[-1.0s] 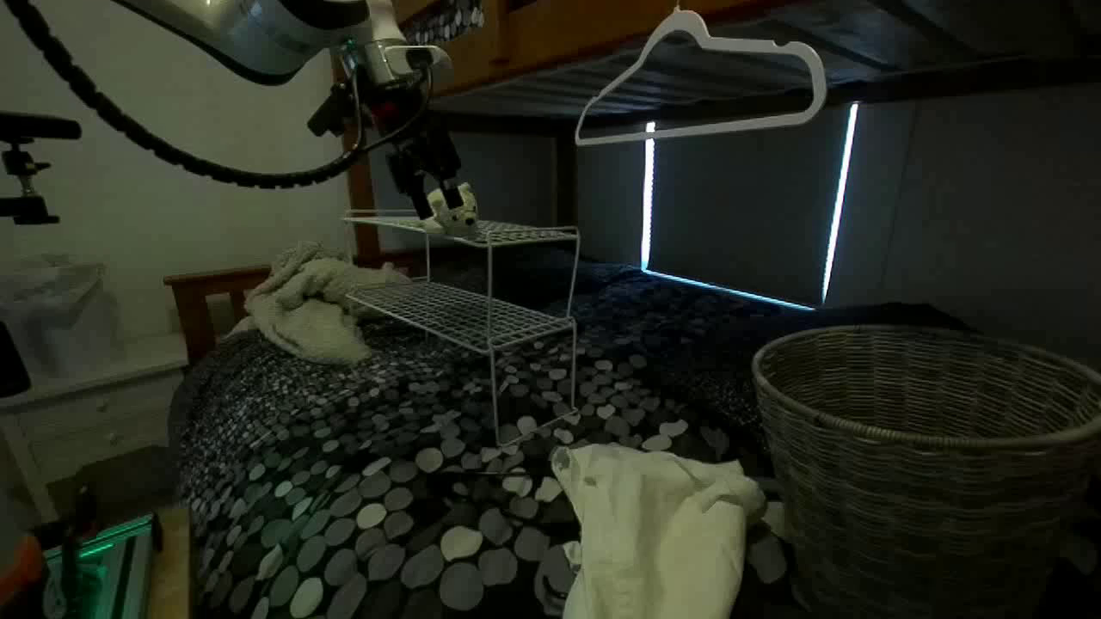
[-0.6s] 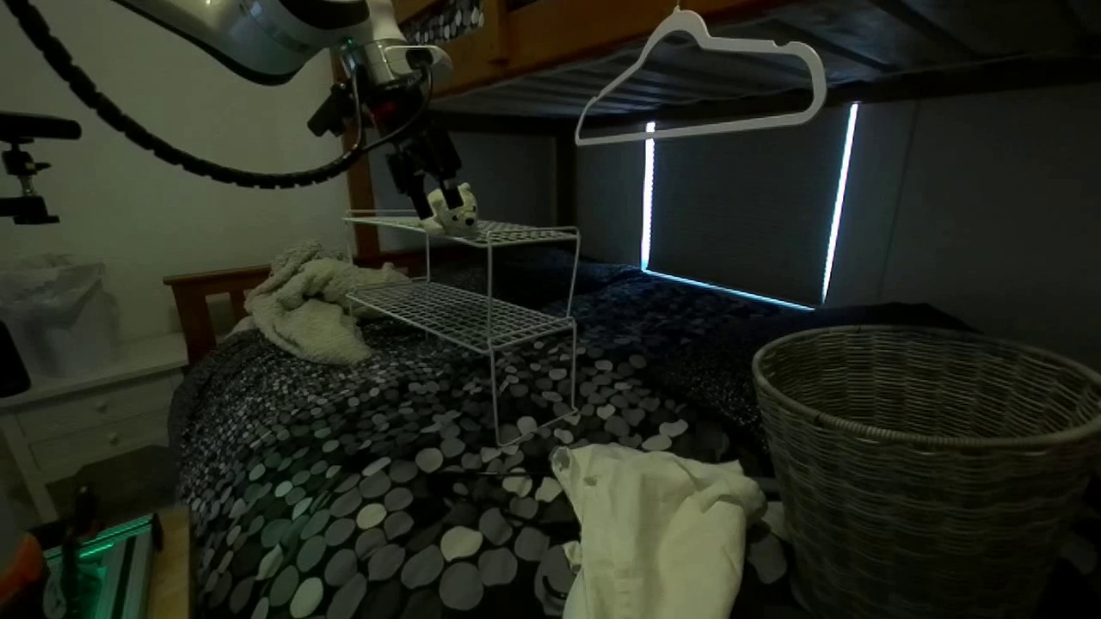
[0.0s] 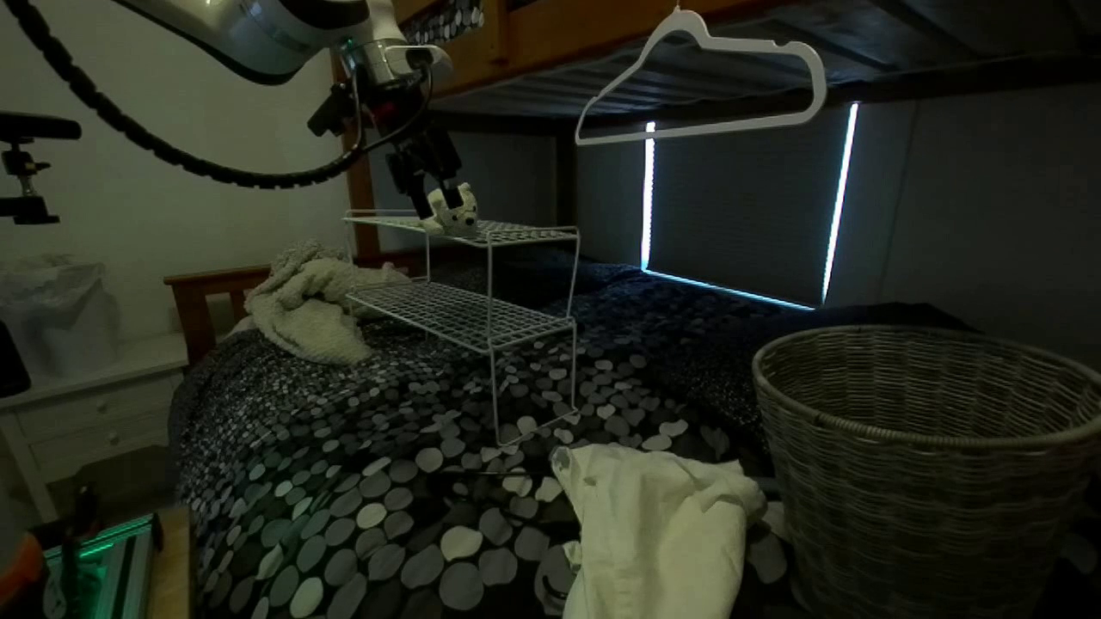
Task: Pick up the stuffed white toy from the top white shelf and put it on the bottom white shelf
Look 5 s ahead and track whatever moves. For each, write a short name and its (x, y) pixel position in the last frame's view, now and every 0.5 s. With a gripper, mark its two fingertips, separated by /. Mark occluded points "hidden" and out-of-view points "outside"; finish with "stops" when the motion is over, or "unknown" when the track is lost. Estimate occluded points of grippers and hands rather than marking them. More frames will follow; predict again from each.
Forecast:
white stuffed bear toy: (449, 212) (449, 212) (449, 212) (449, 212) (449, 212) (445, 205) (416, 193) (379, 208) (366, 254) (377, 289) (398, 297)
gripper: (458, 206)/(430, 217) (441, 182)/(408, 192) (457, 175)/(415, 181) (465, 188)/(420, 192) (462, 207)/(434, 210) (455, 203)/(450, 203) (434, 176)/(431, 176) (386, 197)/(382, 197) (371, 243)/(367, 243) (382, 283)/(379, 284) (407, 287)/(404, 288)

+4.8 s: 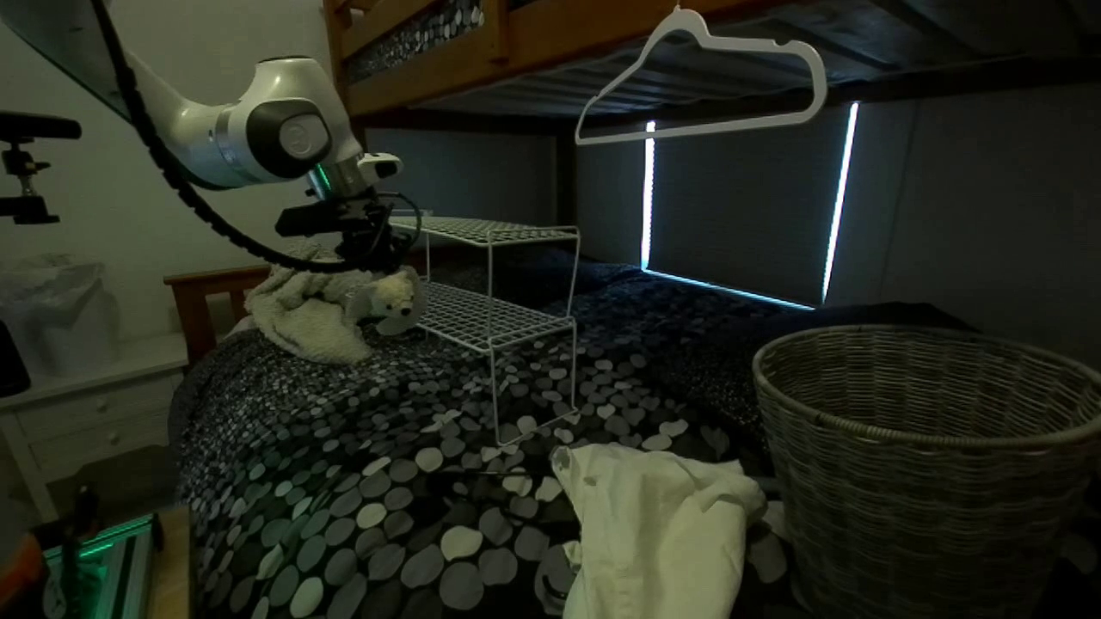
white stuffed bear toy: (387, 297) (414, 296) (438, 294) (444, 295) (454, 300) (467, 307) stops
gripper: (396, 287)/(393, 287) (425, 286)/(422, 287) (438, 279)/(436, 280) (442, 277)/(439, 278) (459, 290)/(456, 291) (472, 305)/(466, 308) (480, 302)/(454, 314) (478, 292)/(446, 306) (468, 289)/(433, 303) (445, 305)/(408, 315) (437, 295)/(397, 295)

